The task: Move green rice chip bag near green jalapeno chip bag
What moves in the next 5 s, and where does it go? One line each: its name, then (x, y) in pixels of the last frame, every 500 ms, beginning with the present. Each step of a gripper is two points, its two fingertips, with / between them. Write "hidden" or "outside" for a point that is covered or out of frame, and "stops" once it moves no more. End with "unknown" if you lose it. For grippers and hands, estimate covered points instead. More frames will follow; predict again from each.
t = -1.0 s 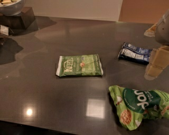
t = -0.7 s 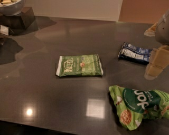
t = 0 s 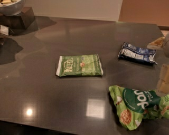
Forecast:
green rice chip bag: (142, 106) (142, 106) (142, 106) (142, 106) (140, 103) (136, 98) (128, 88) (114, 80) (101, 72) (94, 68) (91, 69)
robot gripper: (147, 47)/(160, 95) (146, 60)/(165, 109) (144, 71)/(168, 119) (143, 80)/(167, 123) (144, 86)/(160, 118) (143, 84)/(152, 108) (135, 74)/(141, 95) (124, 67)/(126, 88) (112, 63)/(111, 80) (104, 61)/(102, 76) (100, 61)/(98, 76)

